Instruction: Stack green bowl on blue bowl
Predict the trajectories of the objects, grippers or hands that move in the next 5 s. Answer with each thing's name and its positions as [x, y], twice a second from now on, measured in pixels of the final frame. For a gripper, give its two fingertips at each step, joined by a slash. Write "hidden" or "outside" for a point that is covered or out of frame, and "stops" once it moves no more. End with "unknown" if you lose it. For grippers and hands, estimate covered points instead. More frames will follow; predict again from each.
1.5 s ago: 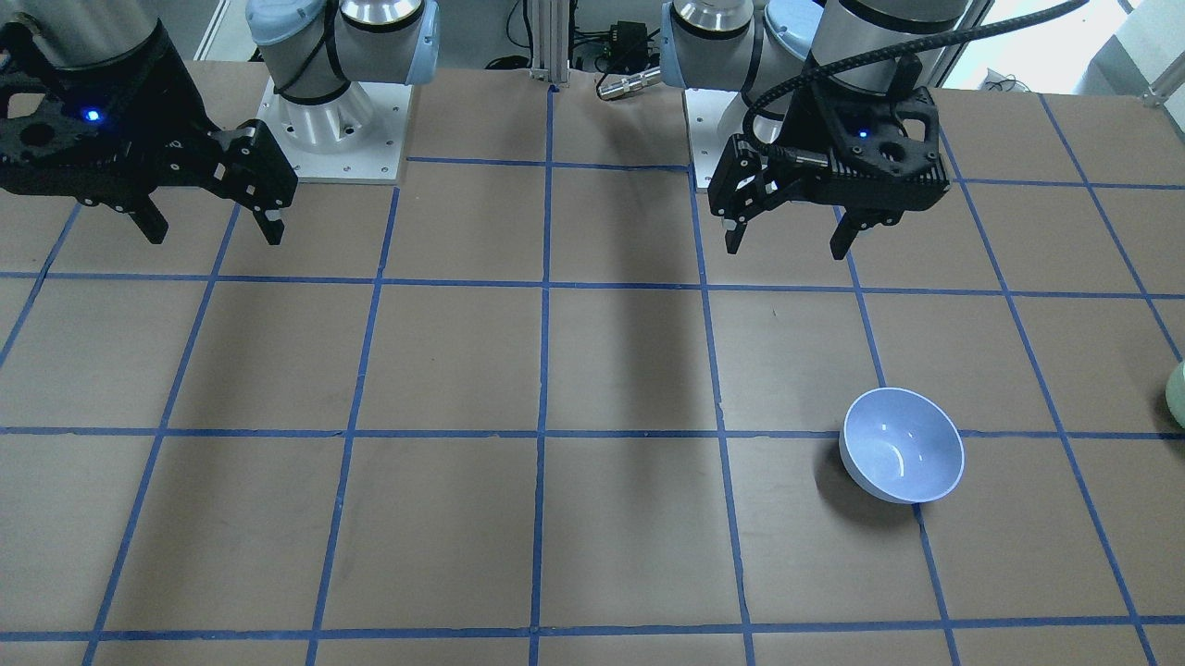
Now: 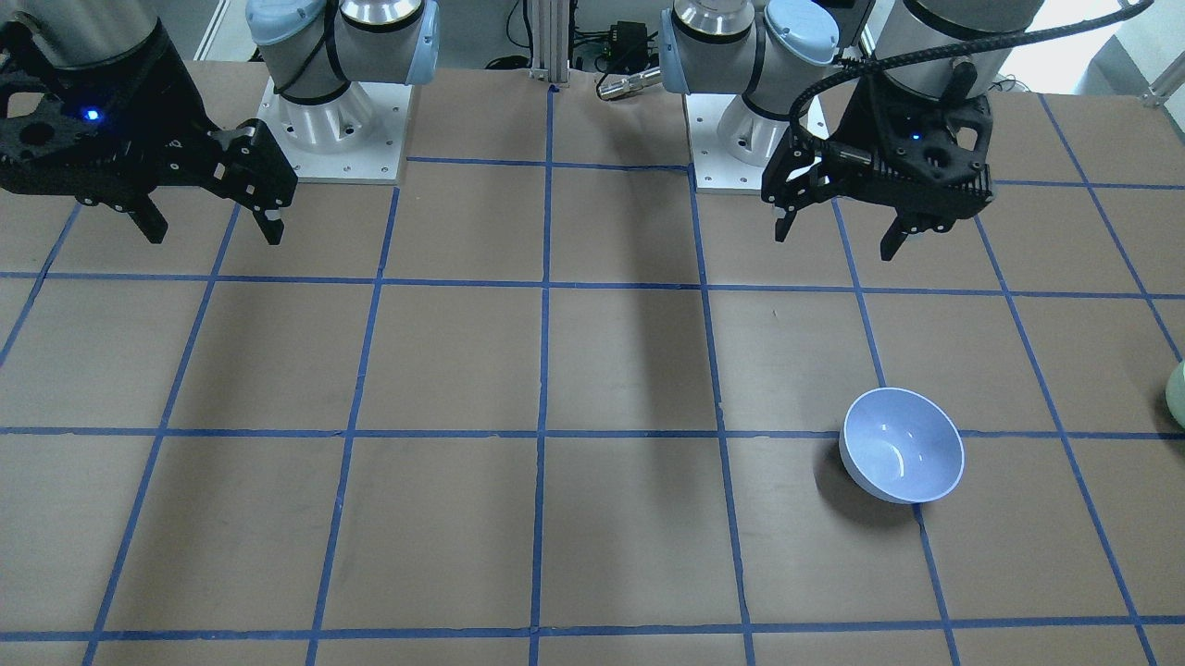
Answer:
green bowl: [1181, 394] [1181, 394] [1181, 394] [1182, 396] [1182, 399] [1183, 403] hidden hidden [1148, 433] [1057, 433] [964, 433]
robot's left gripper: [877, 254]/[782, 236] [1033, 266]/[941, 227] outside/[1127, 258] outside outside outside outside outside [1121, 379]/[1119, 376] [977, 381]/[975, 379] [909, 385]/[907, 383]

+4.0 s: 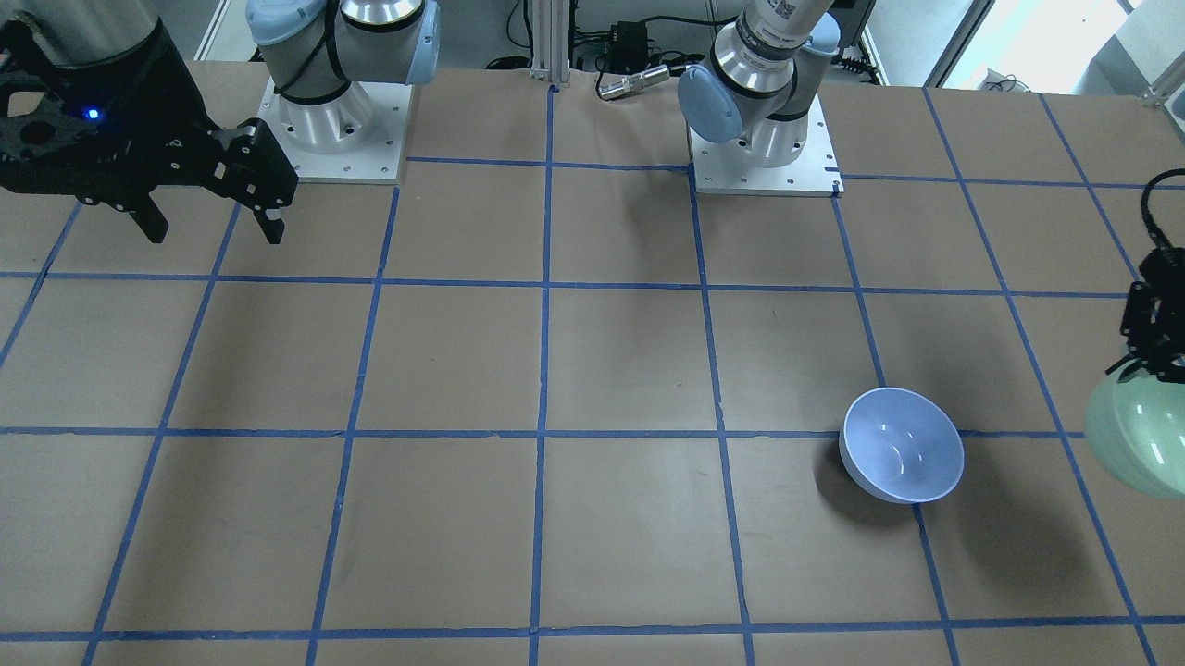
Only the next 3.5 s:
green bowl: [1148, 433] [1054, 433] [961, 433] [923, 436] [909, 438] stops
robot's left gripper: [1116, 379]/[1114, 376] [974, 382]/[972, 379] [908, 385]/[906, 382] [916, 401]/[898, 373] [983, 371]/[927, 310] [966, 290]/[885, 241] [870, 264]/[781, 233] [825, 249]/[734, 237]

